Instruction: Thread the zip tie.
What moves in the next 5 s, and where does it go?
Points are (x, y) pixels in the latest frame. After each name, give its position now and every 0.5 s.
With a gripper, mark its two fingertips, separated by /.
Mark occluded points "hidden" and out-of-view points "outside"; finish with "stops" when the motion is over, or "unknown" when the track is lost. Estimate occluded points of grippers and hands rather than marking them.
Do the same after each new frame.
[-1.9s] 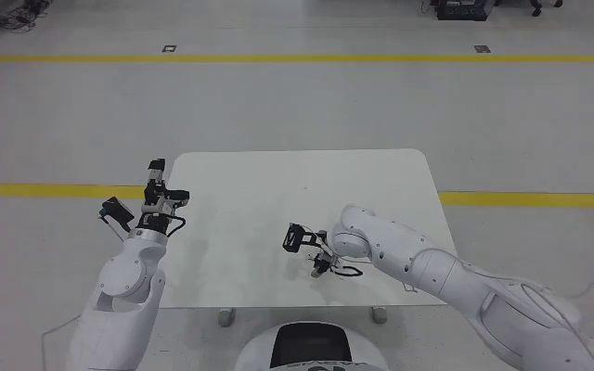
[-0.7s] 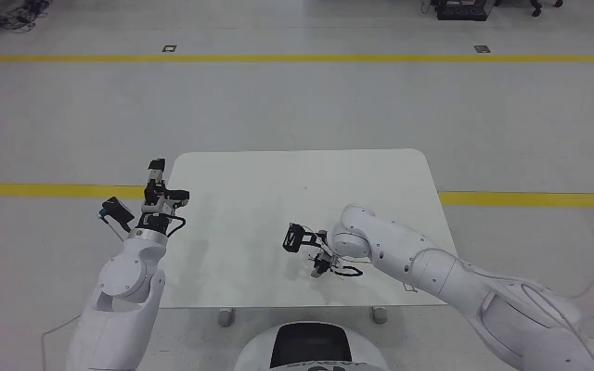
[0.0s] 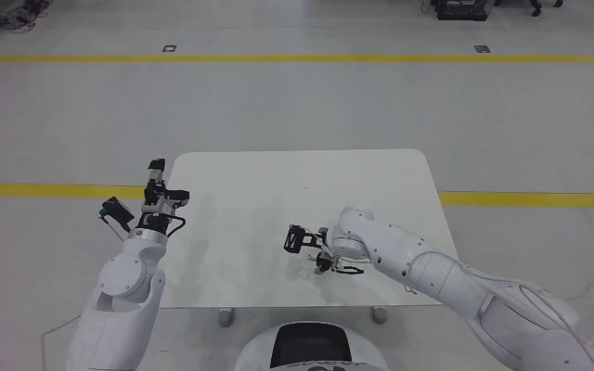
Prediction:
robot's right gripper: (316, 275)/(328, 230) (315, 269)/(325, 233) (317, 258)/(319, 251) (317, 262)/(320, 254) (316, 262)/(319, 253) (317, 261)/(319, 254) (317, 259)/(318, 256) (317, 260)/(318, 257) (317, 256)/(317, 255) (314, 249)/(314, 248) (321, 244)/(321, 244)

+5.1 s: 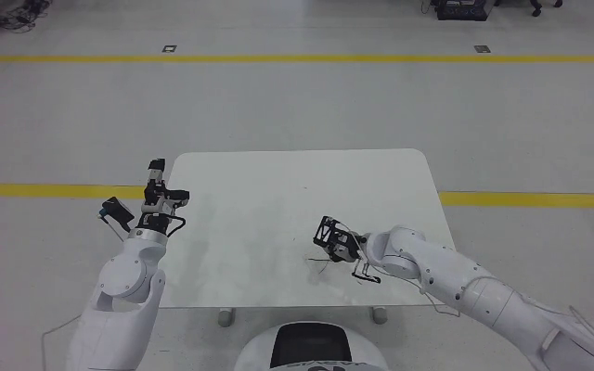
black zip tie: hidden (323, 249) (321, 249) (317, 245) (313, 241) (308, 237) (309, 233) (329, 227) (331, 222) (331, 217) (331, 212)
robot's right gripper: (321, 244)/(321, 243) (319, 243)/(319, 243) (316, 244)/(316, 244) (313, 242)/(314, 242) (306, 233)/(307, 232) (306, 230)/(306, 229) (307, 226)/(308, 226) (326, 221)/(326, 221) (329, 214)/(328, 214) (327, 210)/(327, 210) (329, 204)/(329, 204)

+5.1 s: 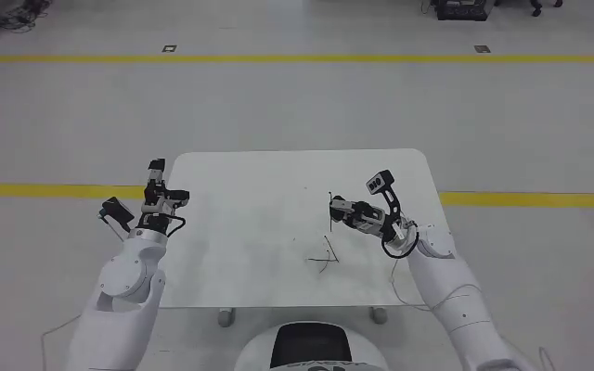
robot's left gripper: (181, 194)/(159, 162) (183, 194)/(164, 163) (219, 220)/(219, 192) (260, 229)/(273, 211) (274, 231)/(298, 216) (301, 242)/(326, 226) (309, 242)/(335, 225) (310, 233)/(325, 212) (310, 231)/(322, 208) (311, 230)/(322, 208) (315, 225)/(322, 211)

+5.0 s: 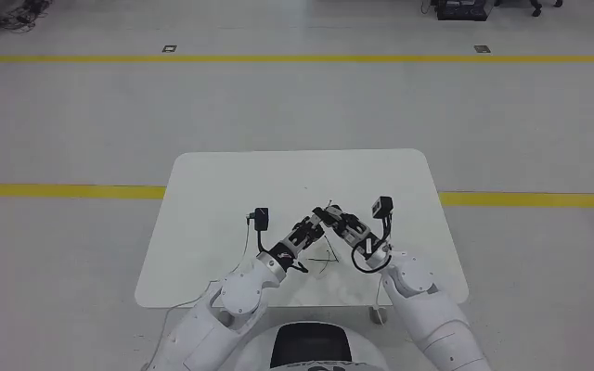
black zip tie: (323, 213) (323, 215) (322, 216) (323, 217) (322, 217) (321, 217) (317, 219) (314, 231) (313, 239) (316, 250) (318, 258)
robot's left gripper: (315, 225)/(322, 211) (316, 222)/(320, 215) (317, 221)/(319, 216) (319, 221)/(320, 219) (320, 221)/(320, 221) (316, 221)/(316, 221) (317, 220)/(317, 220) (311, 235)/(311, 235) (310, 236)/(310, 235) (314, 259)/(314, 259) (319, 264)/(319, 264)
robot's right gripper: (325, 208)/(325, 209) (326, 210)/(326, 210) (325, 211)/(324, 211) (326, 211)/(325, 211) (325, 211)/(325, 211) (344, 202)/(334, 220) (349, 202)/(335, 225) (350, 220)/(344, 244) (344, 237)/(342, 260) (346, 243)/(340, 268) (349, 240)/(338, 265)

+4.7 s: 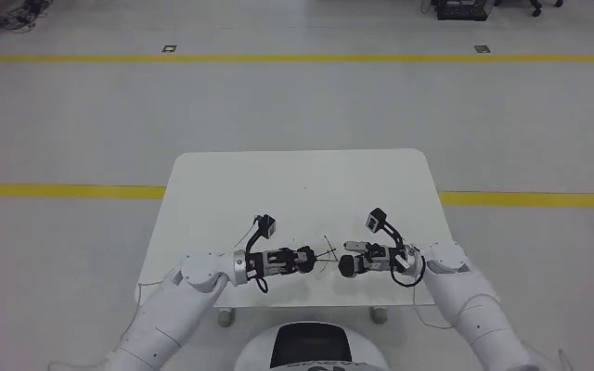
robot's left gripper: (314, 257)/(315, 257) (319, 265)/(319, 265) (317, 265)/(317, 265) (315, 262)/(315, 262) (316, 264)/(316, 263) (317, 265)/(317, 265) (317, 265)/(317, 265) (312, 271)/(314, 247) (312, 268)/(313, 238) (316, 262)/(317, 233) (317, 262)/(320, 233)
robot's right gripper: (346, 244)/(340, 269) (348, 243)/(337, 268) (352, 241)/(337, 268) (344, 252)/(339, 264) (342, 255)/(339, 261) (338, 257)/(338, 258) (339, 257)/(338, 258) (338, 257)/(338, 257) (337, 252)/(337, 253) (338, 248)/(338, 248) (336, 246)/(336, 246)

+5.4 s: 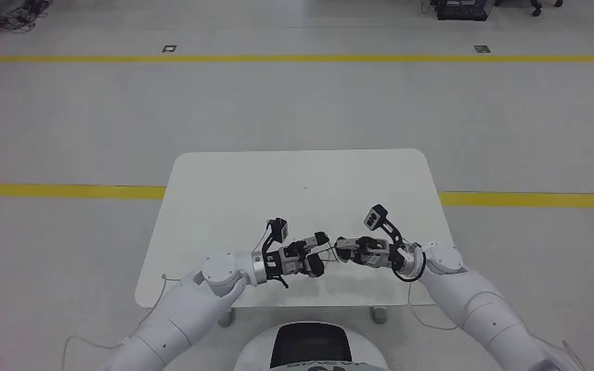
robot's left gripper: (321, 266)/(324, 236) (322, 268)/(323, 236) (323, 270)/(324, 237) (323, 268)/(322, 235) (323, 266)/(321, 234) (327, 259)/(326, 240) (327, 255)/(327, 245) (327, 252)/(327, 248) stops

